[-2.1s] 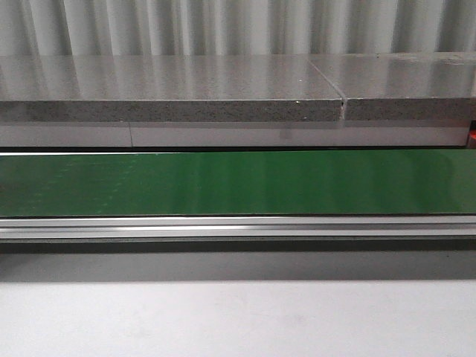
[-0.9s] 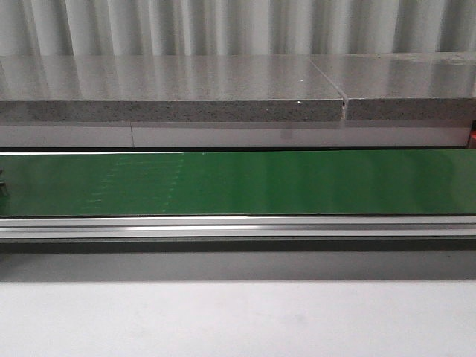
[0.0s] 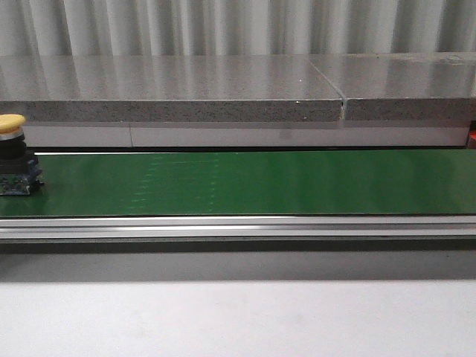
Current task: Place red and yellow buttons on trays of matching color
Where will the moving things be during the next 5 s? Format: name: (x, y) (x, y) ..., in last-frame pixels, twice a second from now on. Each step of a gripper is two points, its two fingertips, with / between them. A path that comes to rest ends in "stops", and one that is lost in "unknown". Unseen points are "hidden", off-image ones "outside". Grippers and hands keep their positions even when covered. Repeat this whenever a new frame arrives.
yellow push button: (14, 155) (35, 154) (61, 154) (85, 154) (110, 154) (135, 153) (159, 153) (183, 153) (207, 152) (230, 152) (253, 152)

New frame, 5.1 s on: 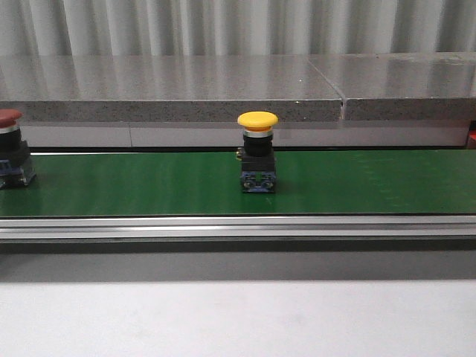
yellow push button: (258, 152) (282, 152) (306, 152) (345, 138) (407, 102) (457, 74) hidden hidden hidden hidden hidden
red push button: (10, 150) (31, 148) (52, 148) (75, 148) (98, 148) (122, 147) (147, 147) (172, 147) (196, 147) (218, 147) (238, 147)
black robot gripper: outside (386, 66)/(430, 63) (319, 126)/(368, 117) (334, 134)/(370, 125) (392, 96)/(428, 88) (440, 65)/(474, 60) outside outside outside outside outside

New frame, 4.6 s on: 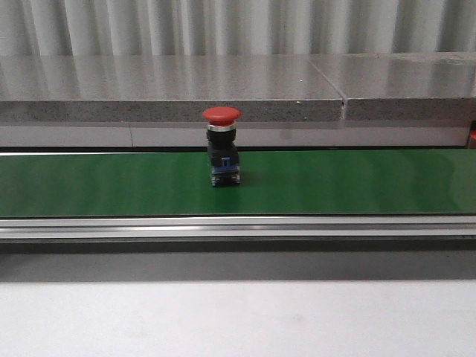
red push button: (222, 147) (242, 147) (269, 146) (295, 146) (321, 145) (346, 145) (367, 144) hidden hidden hidden hidden
black robot gripper: outside outside outside outside (409, 102)/(475, 86) (359, 131)/(426, 116) (351, 144)/(386, 138) (421, 109)/(435, 104) (474, 82)/(475, 76) outside outside

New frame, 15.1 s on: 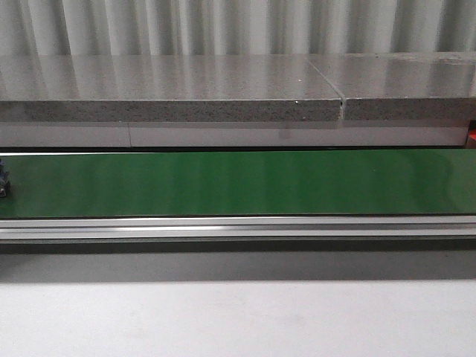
red push button with yellow tab: (1, 173) (11, 164) (27, 158) (51, 158) (77, 158) (104, 157) (128, 157) (152, 157) (176, 157) (200, 157) (225, 156)

